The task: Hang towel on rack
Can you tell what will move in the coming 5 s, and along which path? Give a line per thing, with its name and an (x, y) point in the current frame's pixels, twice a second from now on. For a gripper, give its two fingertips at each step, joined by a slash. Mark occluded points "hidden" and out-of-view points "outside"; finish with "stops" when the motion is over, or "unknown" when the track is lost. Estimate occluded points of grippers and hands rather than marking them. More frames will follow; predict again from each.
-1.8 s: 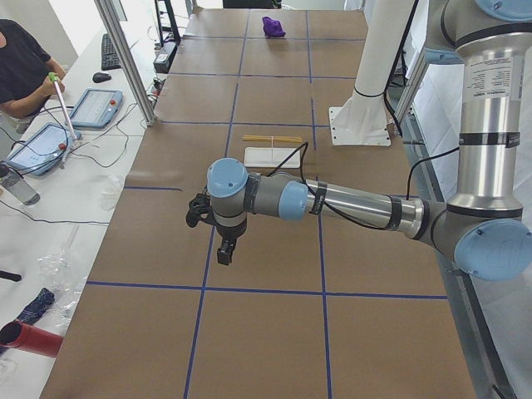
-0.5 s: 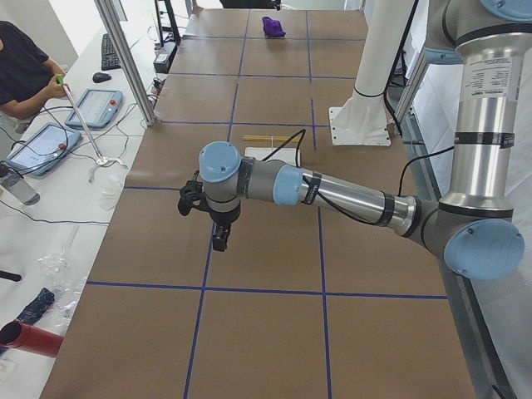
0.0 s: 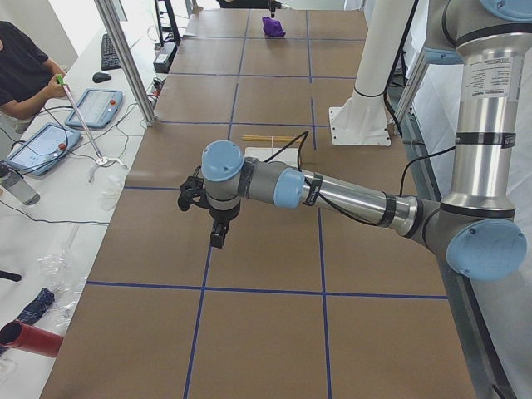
purple towel: (273, 28) (273, 28) (273, 28) (270, 28) (266, 28) (264, 32) (263, 39) (263, 46) (269, 51) (264, 48) (262, 46)
robot's left gripper: (221, 243)/(230, 215) (219, 241)/(229, 214) (218, 240)/(228, 213) (218, 239)/(228, 212) (215, 232)/(227, 206) (214, 219)/(226, 194) (212, 195)/(222, 170) (226, 149)/(227, 125) (253, 108)/(243, 87) (270, 87)/(254, 72) (279, 78)/(261, 67)
robot's right gripper: (276, 20)/(274, 14) (270, 25)/(269, 19) (272, 28)/(272, 22) (271, 26)/(271, 25) (265, 17)/(265, 17) (263, 1)/(263, 1) (260, 2)/(260, 2) (262, 13)/(262, 13) (265, 21)/(265, 21) (259, 20)/(259, 20) (256, 19)/(256, 19)

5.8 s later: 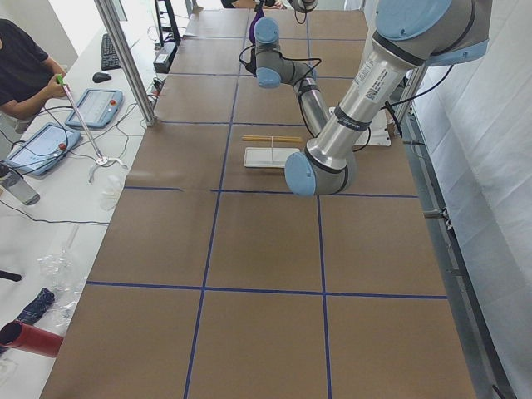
purple towel: (261, 45) (265, 42) (266, 39) (261, 63) (254, 93) (257, 111) (260, 127) (259, 133) (259, 139) (258, 144) (258, 145)
robot's left gripper: (279, 72)/(261, 61) (278, 71)/(262, 61) (274, 71)/(267, 67) (270, 71)/(270, 71) (257, 79)/(257, 79) (255, 100)/(255, 100) (256, 117)/(255, 117) (256, 138)/(256, 137) (259, 151)/(258, 151) (259, 157)/(259, 157) (259, 159)/(258, 157)
robot's right gripper: (258, 15)/(258, 15) (261, 10)/(261, 10) (261, 7)/(261, 8) (259, 8)/(260, 8) (256, 21)/(266, 24) (253, 25)/(266, 28) (252, 28)/(265, 30) stops

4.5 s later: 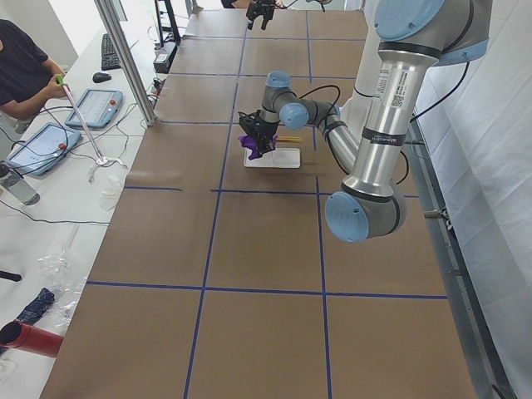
robot's left gripper: (259, 157)/(259, 157) (259, 158)/(258, 157) (263, 162)/(254, 148) (242, 166)/(238, 148) (211, 203)/(220, 181) (199, 249)/(218, 226) (209, 272)/(226, 246) (220, 269)/(232, 240) (218, 262)/(231, 234) (214, 256)/(227, 228) (218, 259)/(231, 231)
robot's right gripper: (251, 32)/(264, 32) (251, 32)/(264, 32) (251, 32)/(264, 32) (255, 32)/(264, 28) (261, 20)/(264, 12) (273, 8)/outside (284, 4)/outside (284, 4)/outside (281, 6)/(279, 0) stops

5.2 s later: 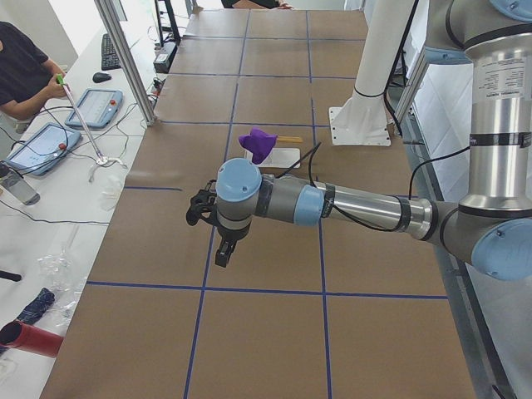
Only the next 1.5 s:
robot's left gripper: (224, 261)/(237, 233) (223, 268)/(236, 241) (234, 276)/(244, 247) (241, 280)/(249, 251)

